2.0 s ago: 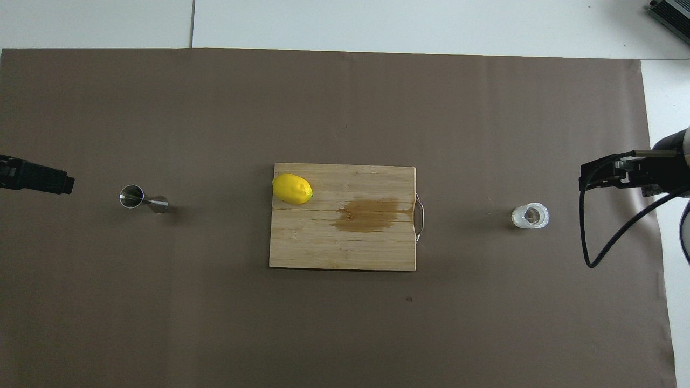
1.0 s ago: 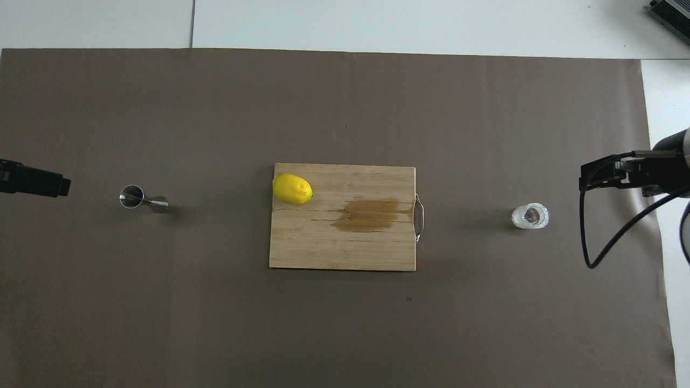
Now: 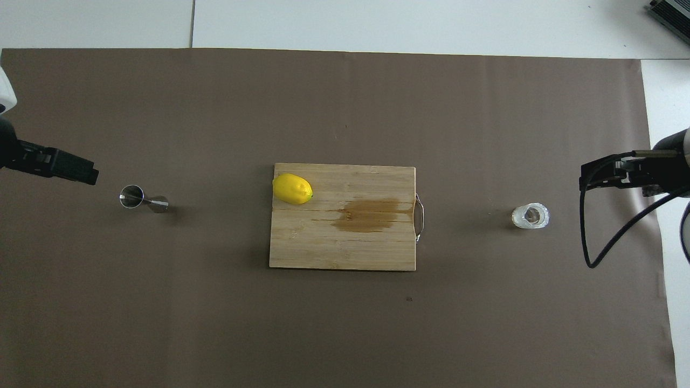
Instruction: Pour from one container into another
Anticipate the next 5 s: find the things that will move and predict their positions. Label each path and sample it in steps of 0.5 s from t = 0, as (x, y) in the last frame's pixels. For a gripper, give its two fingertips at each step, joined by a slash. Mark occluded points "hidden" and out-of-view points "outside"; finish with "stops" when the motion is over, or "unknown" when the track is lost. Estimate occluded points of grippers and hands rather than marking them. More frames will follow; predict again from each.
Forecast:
robot's left gripper: (106, 155)/(53, 148) (99, 161)/(53, 170) (87, 173)/(55, 206) (87, 182)/(75, 226) (97, 182)/(95, 226) (69, 188)/(72, 232) (79, 203)/(84, 245) (97, 198)/(103, 237) (108, 192)/(116, 231) (118, 185)/(129, 223) (126, 182)/(139, 219)

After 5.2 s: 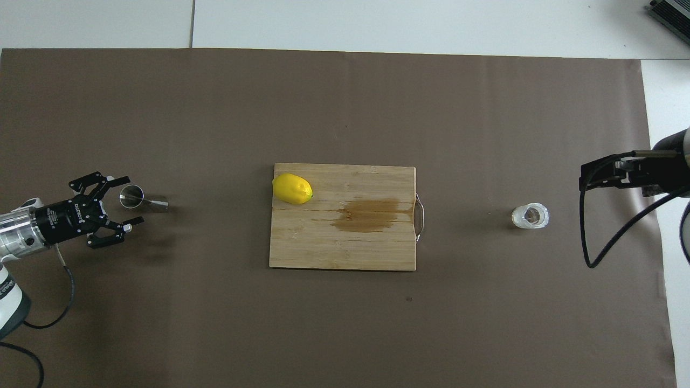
steel jigger: (143, 200) (143, 200) (143, 200) (143, 201) (139, 203) (138, 197) (159, 178) (222, 166) (286, 180) (320, 185) (337, 184)
robot's left gripper: (127, 180)/(140, 217) (130, 181)/(144, 217) (132, 182)/(145, 216) (140, 185)/(149, 208) (143, 190)/(148, 202) (146, 186)/(149, 193) (162, 157)/(165, 163) (233, 140)/(238, 145) (302, 166)/(308, 170) (335, 169)/(341, 172) (355, 170)/(360, 173)
robot's right gripper: (644, 188)/(584, 184) (644, 188)/(584, 184) (644, 188)/(584, 184) (644, 188)/(584, 184) (644, 188)/(584, 184) (644, 188)/(584, 184) (644, 188)/(584, 184) (659, 189)/(599, 183) (658, 189)/(598, 183) (655, 190)/(595, 183) (650, 190)/(590, 185)

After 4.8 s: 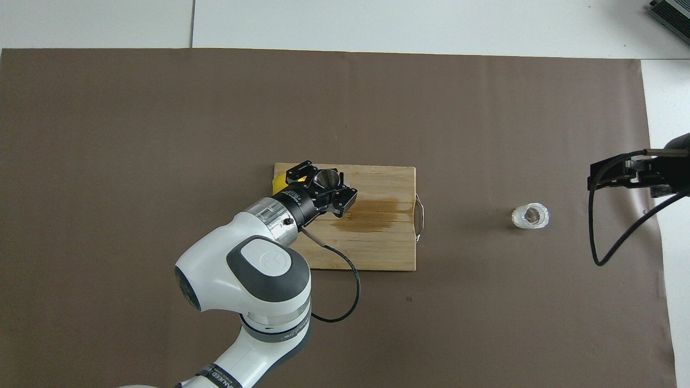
steel jigger: (329, 182) (350, 187) (358, 194) (362, 198) (362, 198) (363, 197) (365, 196) (366, 198) stops
robot's left gripper: (348, 167)/(353, 170) (360, 173)/(365, 177) (366, 179)/(371, 183) (371, 185)/(376, 189) (370, 184)/(376, 189) (366, 182)/(379, 192) (364, 180)/(381, 194) (364, 180)/(381, 193) (356, 176)/(386, 203) (357, 175)/(387, 204) (345, 165)/(377, 195)
robot's right gripper: (651, 190)/(591, 184) (650, 191)/(590, 185) (649, 192)/(589, 186) (648, 191)/(589, 187) (648, 191)/(589, 187) (648, 191)/(588, 187) (646, 191)/(586, 188) (637, 190)/(577, 189) (635, 190)/(576, 189) (639, 191)/(580, 189) (642, 191)/(583, 188)

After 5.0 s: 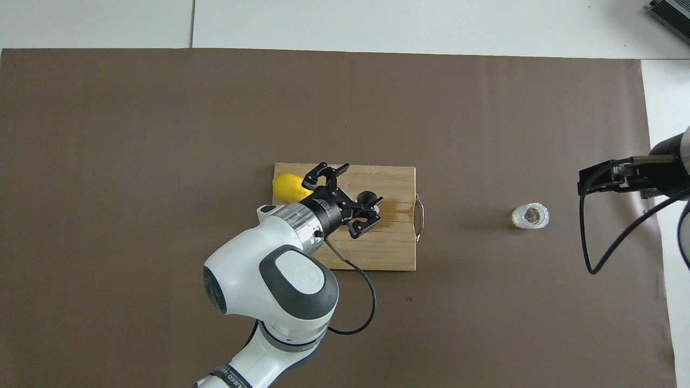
robot's left gripper: (343, 163)/(374, 194) (298, 131)/(328, 165) (285, 130)/(305, 172) (277, 149)/(284, 195) (252, 164)/(239, 210) (209, 164)/(174, 202) (177, 170)/(126, 196) (118, 169)/(57, 175) (67, 167)/(4, 164) (62, 168)/outside (71, 168)/(9, 164)

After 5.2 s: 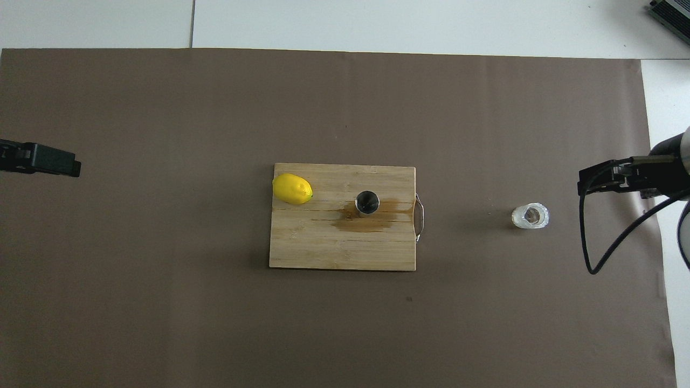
robot's left gripper: (71, 169)/(8, 165) (84, 174)/(24, 169) (85, 177)/(25, 171) (86, 177)/(26, 171) (84, 178)/(24, 173) (70, 184)/(8, 179) (78, 179)/(19, 177) (88, 178)/(29, 176) (86, 179)/(27, 177) (74, 179)/(14, 177) (72, 176)/(11, 174)
robot's right gripper: (642, 191)/(583, 188) (642, 191)/(583, 188) (642, 191)/(583, 188) (638, 187)/(581, 193) (597, 186)/(556, 213) (571, 178)/(548, 217) (569, 178)/(547, 218) (574, 186)/(563, 228) (564, 191)/(563, 232) (548, 196)/(549, 234) (536, 198)/(537, 236)

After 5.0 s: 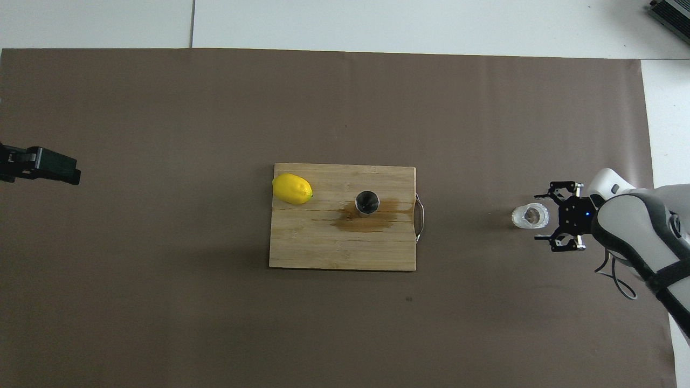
small clear glass: (530, 216) (530, 216) (530, 218) (525, 218) (512, 204) (502, 192) (485, 187) (437, 175) (413, 177) (392, 186) (390, 188)
robot's left gripper: (72, 176)/(10, 175) (78, 176)/(18, 173) (77, 176)/(16, 174) (80, 177)/(19, 174) (77, 177)/(16, 175) (69, 176)/(8, 175) (75, 180)/(14, 178) (75, 185)/(14, 183) (82, 184)/(22, 182) (80, 184)/(21, 182) (87, 184)/(28, 182)
robot's right gripper: (537, 198)/(538, 235) (529, 203)/(530, 240) (527, 209)/(528, 232) (523, 211)/(524, 229) (511, 197)/(511, 216) (492, 180)/(490, 200) (472, 174)/(469, 194) (442, 170)/(436, 191) (411, 174)/(404, 196) (404, 178)/(398, 200) (404, 184)/(402, 206)

